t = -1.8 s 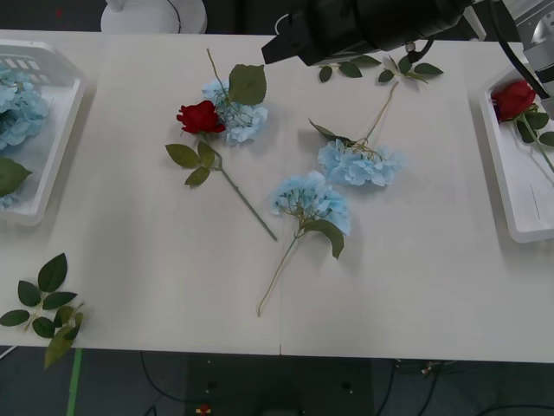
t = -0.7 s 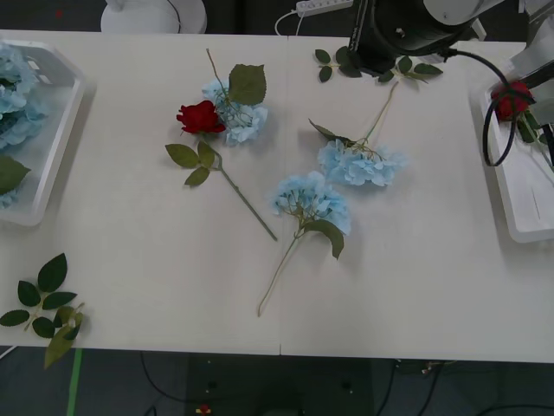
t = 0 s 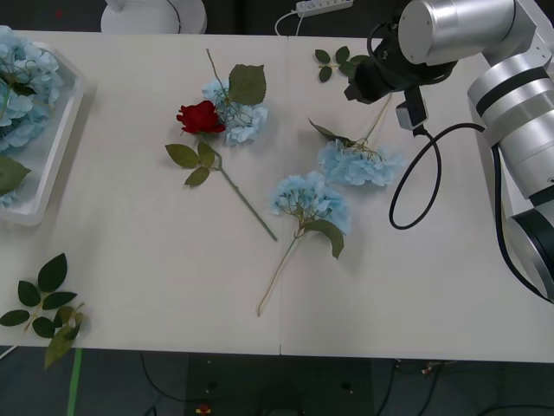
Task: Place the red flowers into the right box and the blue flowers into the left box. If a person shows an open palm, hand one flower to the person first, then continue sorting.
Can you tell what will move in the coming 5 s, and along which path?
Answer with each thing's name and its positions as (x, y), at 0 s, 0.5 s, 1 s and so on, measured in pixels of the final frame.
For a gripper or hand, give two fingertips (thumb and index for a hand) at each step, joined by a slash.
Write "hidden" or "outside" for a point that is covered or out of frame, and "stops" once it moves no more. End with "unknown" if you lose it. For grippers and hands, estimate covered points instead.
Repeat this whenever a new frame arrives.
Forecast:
red rose with stem: (211, 156) (211, 156) (211, 156) (211, 156) (211, 156) (211, 156) (212, 156) (221, 156) (229, 150) (219, 136) (217, 112)
blue hydrangea with stem: (361, 150) (361, 150) (361, 150) (361, 151) (359, 153) (356, 153) (360, 156) (380, 166) (406, 177) (413, 178) (419, 179)
blue hydrangea with stem: (235, 102) (235, 102) (235, 102) (235, 102) (235, 102) (235, 102) (235, 102) (275, 102) (340, 100) (352, 96) (362, 94)
robot's left gripper: outside outside (148, 184)/(106, 195) (218, 166)/(178, 187) (250, 173)/(209, 187) (256, 189)/(214, 195) (255, 188)/(218, 189) (236, 188)/(234, 188) (231, 187)/(230, 187) (197, 179)/(195, 178) (210, 161)/(208, 161)
robot's right gripper: (377, 73)/(347, 92) (380, 97)/(351, 111) (386, 113)/(357, 125) (391, 113)/(355, 134) (385, 130)/(349, 147) (375, 136)/(354, 145) (360, 141)/(360, 141) (363, 157)/(362, 157) (385, 166)/(386, 166) (396, 176)/(415, 187) (396, 113)/(411, 154)

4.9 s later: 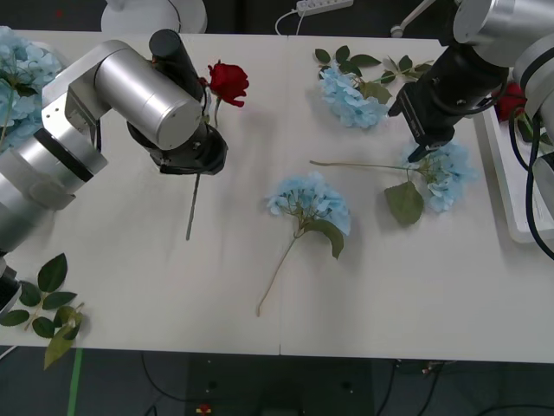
red rose with stem: (210, 124) (244, 62) (303, 30) (318, 21) (323, 19) stops
robot's left gripper: (202, 165)/(201, 165) (250, 120)/(248, 120) (315, 61)/(313, 61) (326, 16)/(324, 17) (322, 10)/(320, 12) stops
robot's right gripper: (392, 116)/(410, 156) (394, 120)/(410, 160) (401, 132)/(410, 173) (405, 149)/(412, 188) (396, 150)/(406, 190) (431, 85)/(463, 130) (445, 99)/(484, 112) (457, 83)/(478, 83) (406, 98)/(428, 94) (359, 99)/(381, 96) (339, 95)/(363, 93)

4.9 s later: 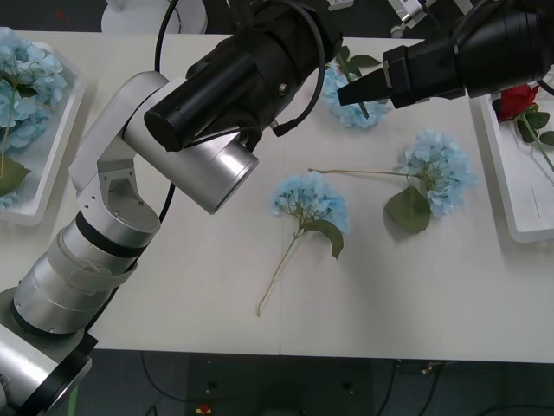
red rose with stem: (323, 19) (323, 19) (327, 19) (330, 19) (369, 33) (424, 52) hidden hidden hidden hidden hidden
robot's left gripper: (322, 12)/(320, 13) (322, 12)/(320, 13) (323, 11)/(320, 13) outside/(299, 27) outside/(297, 28) (298, 28)/(253, 68) (257, 163)/(203, 155) (264, 248)/(215, 227) (283, 273)/(239, 254) (305, 288)/(263, 267) (310, 280)/(271, 260)
robot's right gripper: (342, 95)/(365, 93) (345, 101)/(353, 100) (348, 101)/(349, 101) (348, 101)/(349, 101) (385, 123)/(386, 123) outside outside outside outside outside outside

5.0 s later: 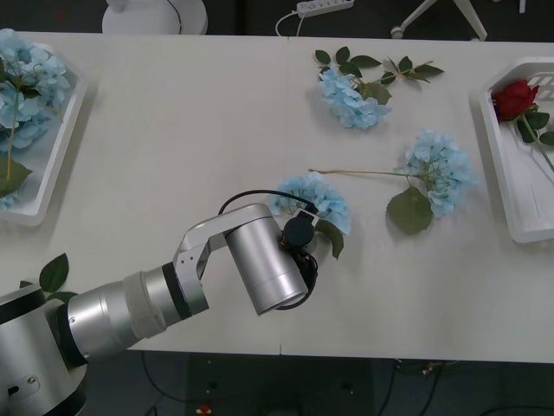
blue hydrangea with stem: (421, 179) (421, 179) (421, 179) (421, 179) (421, 179) (421, 180) (416, 176) (418, 163) (423, 144) (409, 107) (425, 45)
blue hydrangea with stem: (306, 223) (306, 223) (290, 214) (196, 163) (61, 96) hidden hidden hidden hidden hidden hidden
human hand: outside outside outside outside outside outside outside outside outside (286, 0)/(310, 52) (255, 7)/(293, 74)
robot's left gripper: (310, 280)/(271, 260) (287, 264)/(283, 262) (279, 261)/(279, 261) (181, 209)/(181, 209) (23, 127)/(22, 127) outside outside outside outside (75, 183)/(30, 171) (79, 188)/(35, 175)
robot's right gripper: outside (533, 108)/outside (426, 123)/(432, 170) (393, 145)/(400, 188) (401, 155)/(407, 196) (397, 160)/(405, 201) (397, 170)/(399, 185) (397, 174)/(397, 175) (412, 170)/(413, 171) (413, 132)/(415, 132) (416, 67)/(417, 67)

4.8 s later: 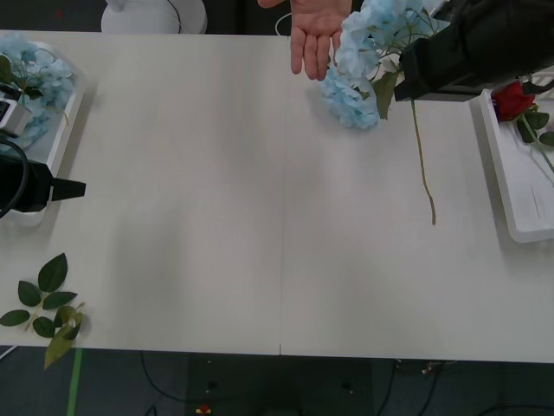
blue hydrangea with stem: (394, 67) (471, 13) hidden hidden hidden hidden hidden hidden hidden hidden hidden
human hand: (261, 3)/(296, 72) (246, 12)/(288, 77) outside outside outside outside outside outside outside outside outside
robot's right gripper: (399, 94)/(400, 94) outside outside outside outside outside outside (441, 49)/outside (459, 95)/(463, 46) (435, 121)/(427, 78) (410, 138)/(402, 100)

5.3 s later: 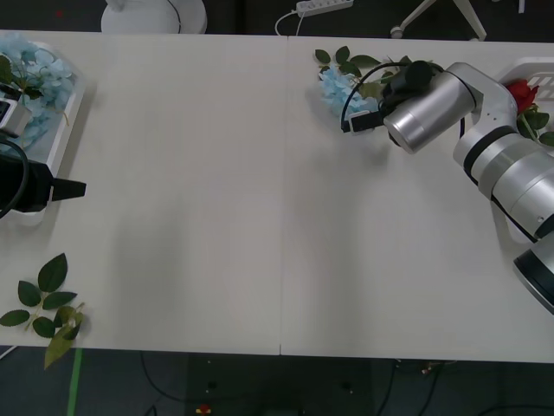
blue hydrangea with stem: (362, 94) (362, 94) (360, 93) (361, 98) (371, 126) (382, 153) (389, 170) stops
robot's left gripper: (79, 188)/(35, 175) (79, 188)/(35, 175) (89, 204)/(46, 194) (126, 195)/(98, 195) (163, 207)/(136, 173) (132, 195)/(127, 155) (128, 200)/(131, 165) stops
robot's right gripper: (398, 130)/(391, 92) (385, 122)/(382, 103) (375, 122)/(375, 117) (371, 118)/(371, 118) (361, 150)/(361, 150) (381, 191)/(381, 190) (418, 204)/(412, 185) (450, 169)/(449, 123) (449, 171)/(465, 132) (416, 187)/(436, 151) (394, 194)/(414, 159)

